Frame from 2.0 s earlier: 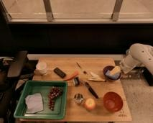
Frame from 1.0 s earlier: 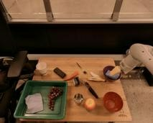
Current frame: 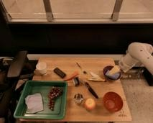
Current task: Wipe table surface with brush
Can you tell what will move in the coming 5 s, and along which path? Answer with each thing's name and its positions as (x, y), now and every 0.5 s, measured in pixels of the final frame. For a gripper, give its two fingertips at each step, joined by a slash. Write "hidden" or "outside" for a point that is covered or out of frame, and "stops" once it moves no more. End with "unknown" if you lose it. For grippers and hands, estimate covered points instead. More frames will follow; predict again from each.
dish brush with black handle: (83, 87) (83, 87) (83, 87) (83, 87) (83, 87) (83, 87) (83, 87) (82, 88) (81, 89) (82, 89) (89, 88)
robot's right gripper: (110, 75)/(123, 72) (98, 76)/(110, 70) (89, 82)/(99, 73) (88, 83)/(97, 74) (81, 87)/(90, 77) (79, 89)/(88, 80) (78, 91)/(87, 83) (80, 90)/(85, 85) (83, 88)/(83, 88) (83, 89)/(84, 88) (92, 88)/(92, 88)

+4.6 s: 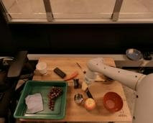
dish brush with black handle: (83, 89) (91, 88) (87, 86) (82, 88) (88, 87) (91, 87) (83, 87) (84, 90) (88, 88) (87, 85) (83, 85)
apple: (90, 104) (90, 104) (90, 104) (90, 105) (90, 105) (89, 106) (89, 106) (90, 106) stops
robot's right gripper: (85, 89)/(85, 88) (93, 88)/(93, 87) (88, 85)/(89, 84) (83, 88)/(84, 87) (91, 90)/(92, 89) (94, 86)/(94, 85) (83, 86)/(84, 86) (84, 90)/(84, 89) (93, 88)/(94, 87) (90, 83)/(90, 83) (84, 86)/(84, 85)

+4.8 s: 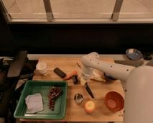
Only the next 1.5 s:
dish brush with black handle: (82, 85) (84, 85) (87, 85) (89, 85)
robot's right gripper: (84, 84)/(85, 84) (87, 89)/(88, 88) (95, 87)/(96, 87) (89, 85)/(89, 84)

